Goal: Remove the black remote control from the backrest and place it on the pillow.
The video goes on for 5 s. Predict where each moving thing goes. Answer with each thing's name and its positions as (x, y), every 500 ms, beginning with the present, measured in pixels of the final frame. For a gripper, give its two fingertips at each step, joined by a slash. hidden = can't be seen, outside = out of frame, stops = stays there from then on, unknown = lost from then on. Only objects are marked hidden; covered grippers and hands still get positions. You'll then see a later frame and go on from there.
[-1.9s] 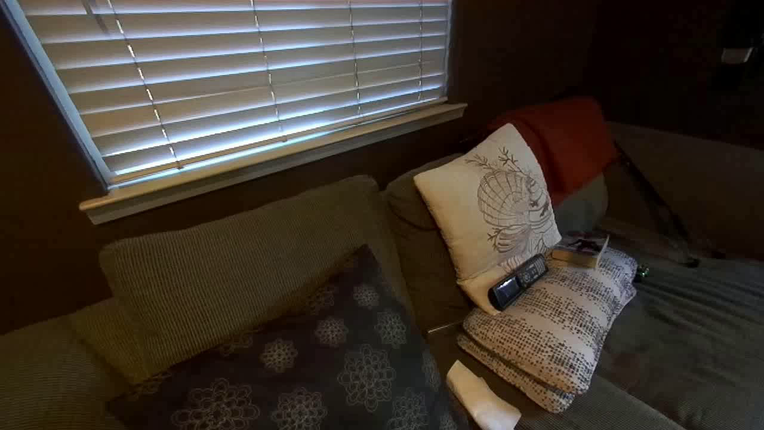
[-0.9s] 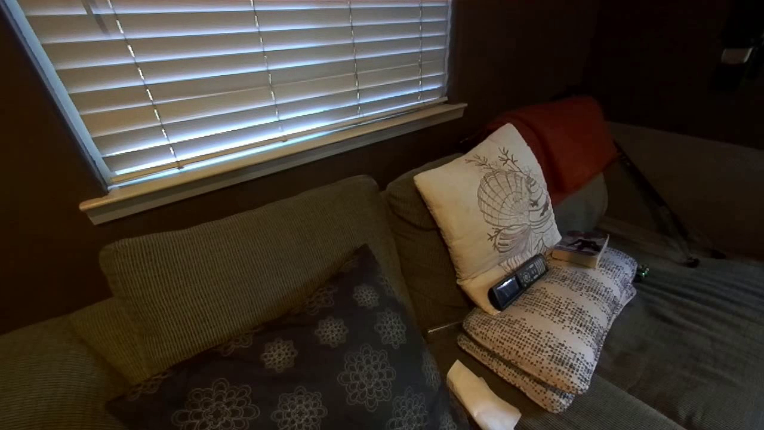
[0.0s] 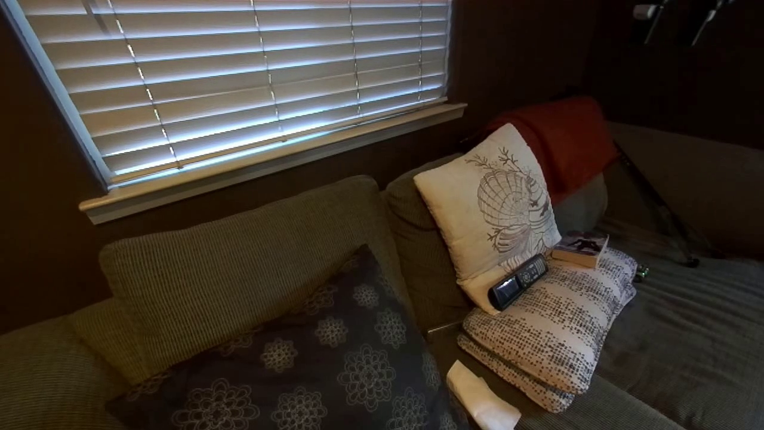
gripper: (683, 44)/(638, 43) (627, 30)/(586, 29) (624, 25)/(591, 26) (627, 26)/(596, 29) (626, 24)/(595, 27) (616, 18)/(591, 24) (587, 32)/(567, 40) (561, 56)/(542, 66) (550, 65)/(531, 74) (539, 77)/(520, 87) (518, 97)/(502, 109)

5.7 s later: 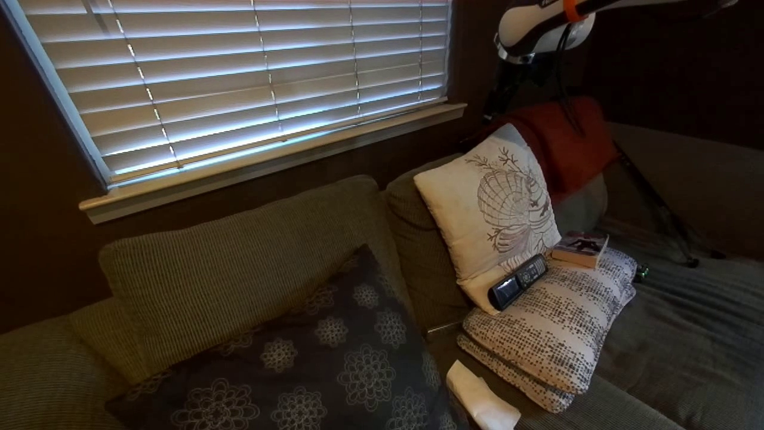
gripper: (501, 113)/(487, 125) (493, 124)/(479, 136) (489, 131)/(473, 143) (489, 142)/(472, 153) (486, 146)/(473, 154) (482, 148)/(474, 154) (488, 143)/(471, 154) (486, 139)/(467, 149) (486, 143)/(467, 153) (481, 150)/(469, 156) (481, 149)/(469, 156)

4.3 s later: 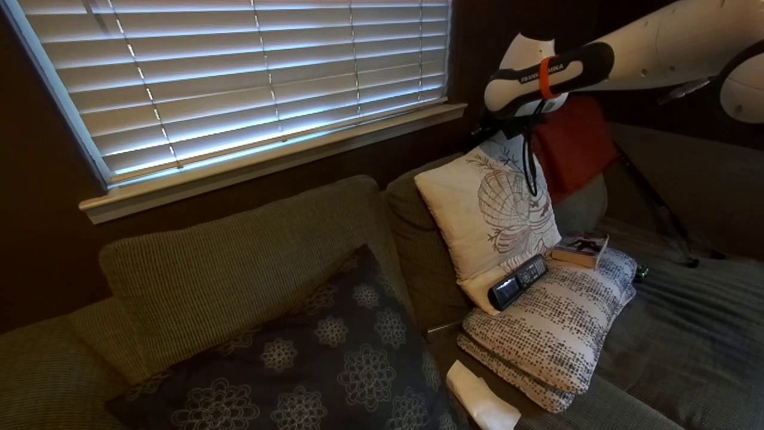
small black remote control: (479, 150) (479, 150) (476, 146) (471, 137) (465, 123) (461, 105) (469, 91) (475, 95) (482, 110) (495, 121) (519, 130)
gripper: (483, 148)/(469, 156) (481, 150)/(469, 156) (478, 143)/(467, 149) (472, 133)/(461, 139) (467, 119)/(455, 124) (465, 101)/(453, 105) (472, 86)/(461, 90) (479, 89)/(467, 92) (483, 108)/(473, 111) (497, 118)/(488, 122) (517, 127)/(508, 132)

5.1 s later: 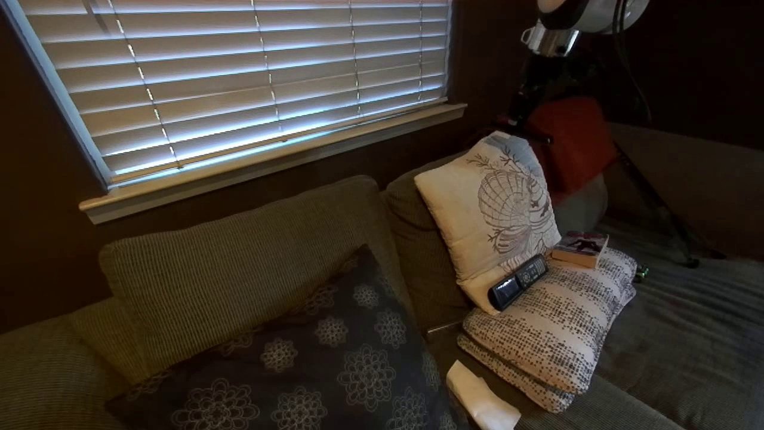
small black remote control: (523, 131) (528, 134) (538, 166) (546, 202) (552, 218) (558, 234) (553, 246) (549, 252) (552, 257) (552, 265) (551, 273)
gripper: (520, 129)/(511, 134) (528, 131)/(518, 135) (540, 166)/(525, 170) (552, 203)/(533, 203) (563, 219)/(542, 217) (568, 234)/(545, 229) (563, 246)/(540, 240) (560, 254)/(536, 247) (563, 259)/(539, 252) (564, 267)/(541, 261) (564, 275)/(540, 270)

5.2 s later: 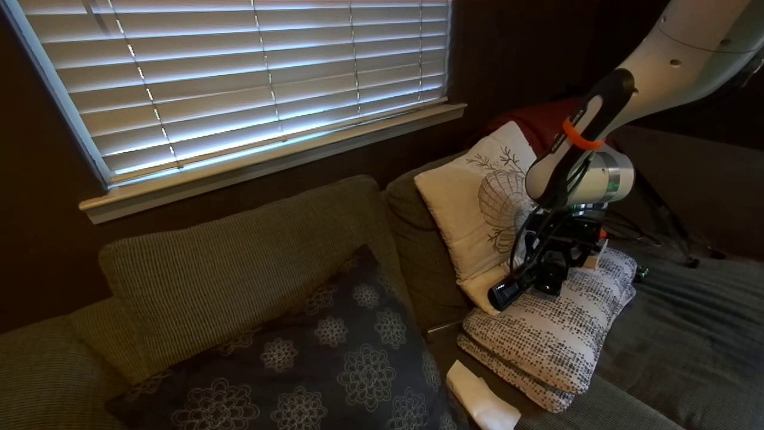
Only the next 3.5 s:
gripper: (564, 278)/(540, 272) (570, 279)/(535, 272) (568, 277)/(530, 269) (571, 268)/(533, 263) (581, 243)/(543, 240) (604, 209)/(568, 212) (621, 182)/(592, 197) (620, 179)/(593, 195)

